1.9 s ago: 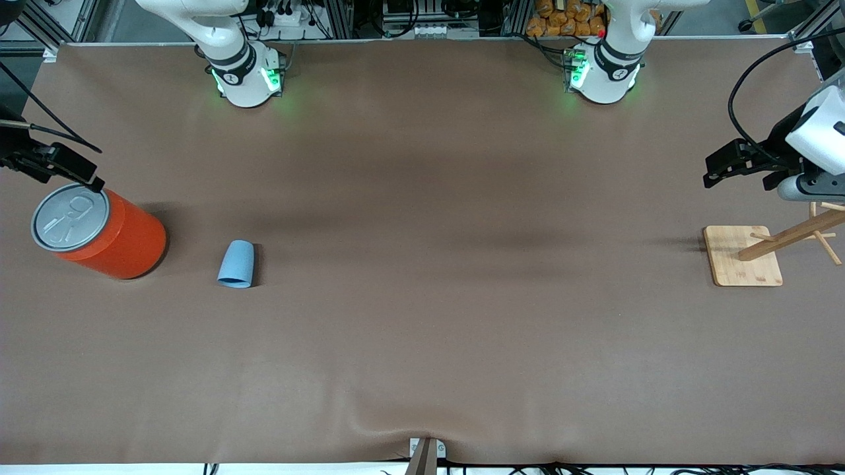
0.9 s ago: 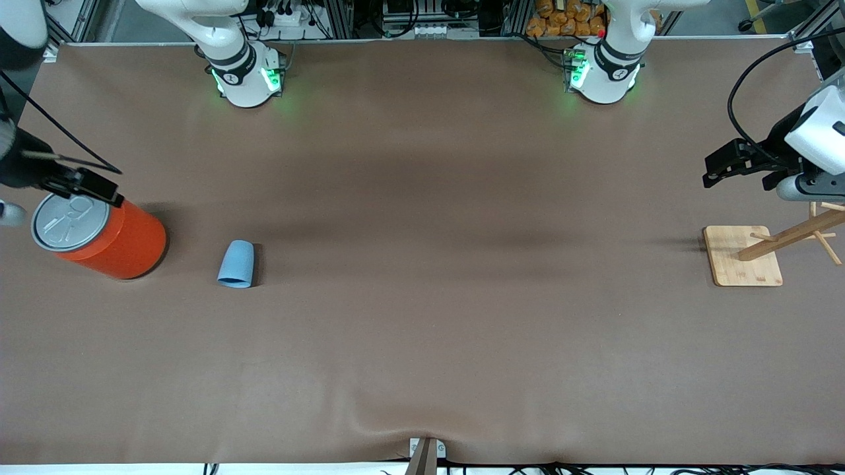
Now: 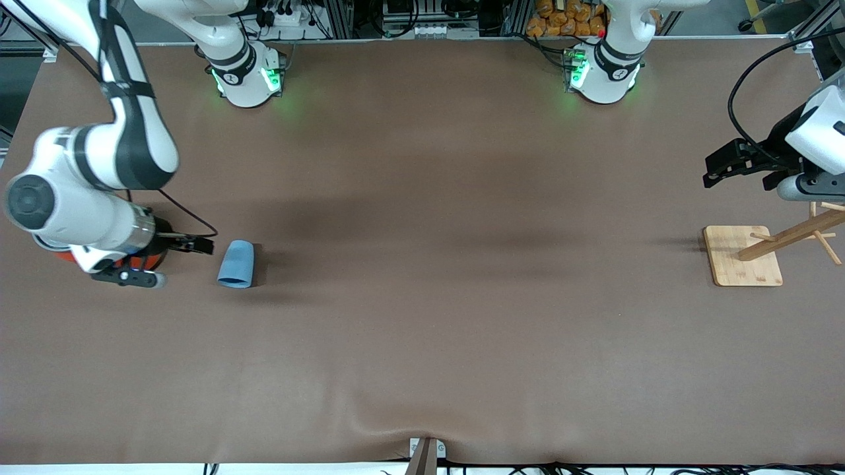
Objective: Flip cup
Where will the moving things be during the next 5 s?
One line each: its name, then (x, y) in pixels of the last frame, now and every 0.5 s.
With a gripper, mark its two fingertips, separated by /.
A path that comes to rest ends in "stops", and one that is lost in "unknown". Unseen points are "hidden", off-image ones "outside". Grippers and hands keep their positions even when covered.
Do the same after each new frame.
blue cup: (236, 265) (236, 265) (236, 265) (236, 265) (245, 269) (281, 271) (346, 272) (396, 261) (429, 235) (445, 223) (449, 224)
robot's left gripper: (707, 184)/(762, 185) (707, 184)/(762, 185) (708, 184)/(762, 185) (709, 184)/(763, 185) (710, 184)/(765, 185) (709, 186)/(763, 187) (709, 187)/(763, 188) (709, 187)/(763, 188) (694, 210)/(745, 211) (637, 237)/(678, 239) (624, 245)/(654, 255)
robot's right gripper: (171, 244)/(209, 249) (208, 256)/(243, 259) (212, 264)/(247, 263) (218, 264)/(252, 262) (225, 266)/(252, 264) (250, 283)/(280, 275) (318, 296)/(342, 273) (399, 259)/(409, 232) (433, 242)/(435, 217) (446, 234)/(447, 211) (450, 235)/(452, 211)

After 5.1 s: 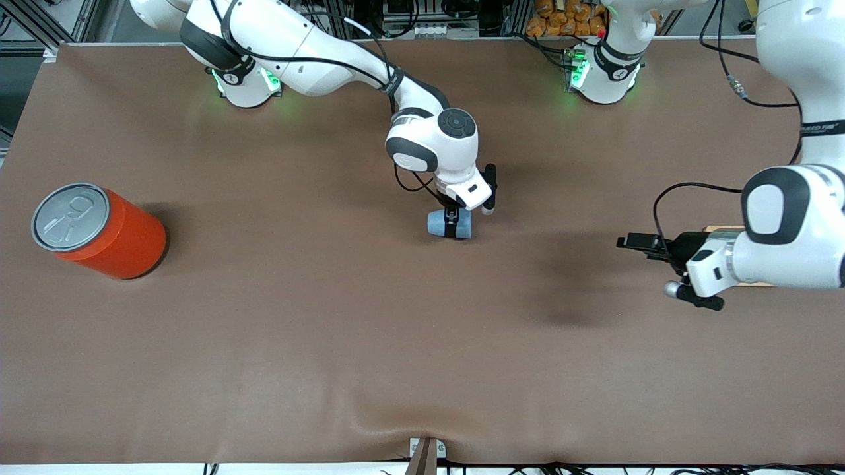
blue cup: (450, 224) (450, 226) (450, 226) (450, 226) (450, 226) (450, 226) (450, 226) (450, 226) (450, 227) (458, 232) (480, 247)
robot's left gripper: (618, 243)/(646, 253) (567, 221)/(590, 230) (515, 222)/(539, 230) (472, 218)/(499, 223) (457, 217)/(484, 218) (458, 213)/(484, 215) (455, 214)/(478, 217) (445, 211)/(467, 215) (442, 215)/(459, 219) (445, 225)/(450, 226) (463, 243)/(465, 244)
robot's right gripper: (450, 236)/(452, 209) (448, 238)/(452, 209) (433, 208)/(439, 175) (360, 234)/(377, 196) (281, 257)/(319, 229) (245, 246)/(296, 243) (164, 271)/(217, 277) (149, 304)/(199, 309) (105, 328)/(153, 328) (74, 312)/(121, 311) (41, 288)/(88, 292)

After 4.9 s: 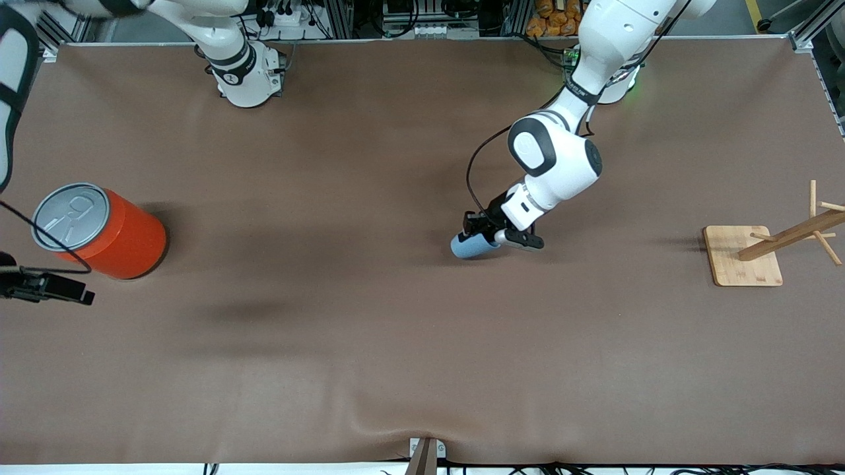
blue cup: (474, 243) (507, 268) (533, 276) (575, 269) hidden hidden hidden hidden hidden hidden hidden
robot's left gripper: (460, 240)/(462, 240) (492, 267)/(494, 268) (518, 272)/(520, 273) (561, 264)/(563, 264) (601, 257)/(604, 257) (594, 262)/(597, 262) (585, 277)/(588, 277) (580, 271)/(582, 272) (575, 269)/(580, 270) (564, 268)/(598, 271) (593, 232)/(641, 234)
robot's right gripper: (41, 296)/(89, 298) (64, 241)/(108, 245) (33, 221)/(78, 228) (33, 200)/(80, 205) (13, 189)/(65, 195) outside/(50, 179) outside/(47, 177) (0, 170)/(57, 175) stops

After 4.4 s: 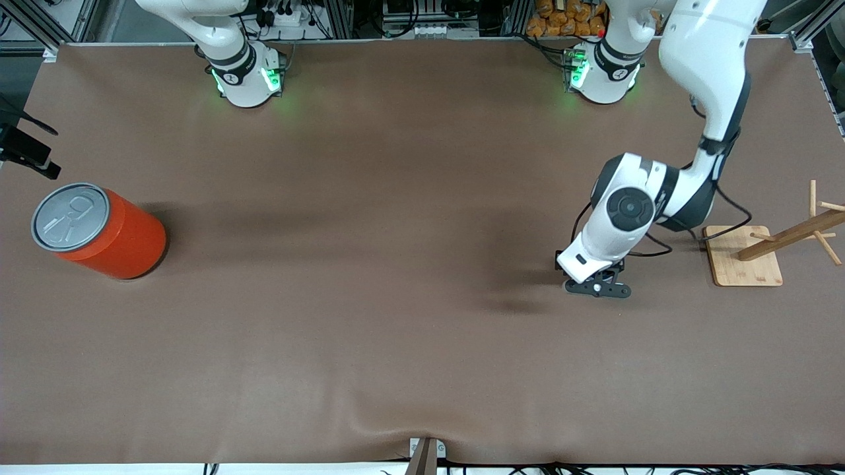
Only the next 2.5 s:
robot's left gripper: (566, 272)/(591, 274) (584, 242)/(631, 245) (644, 205)/(698, 210) (698, 177)/(755, 186) (711, 153)/(769, 156) (711, 156)/(770, 162)

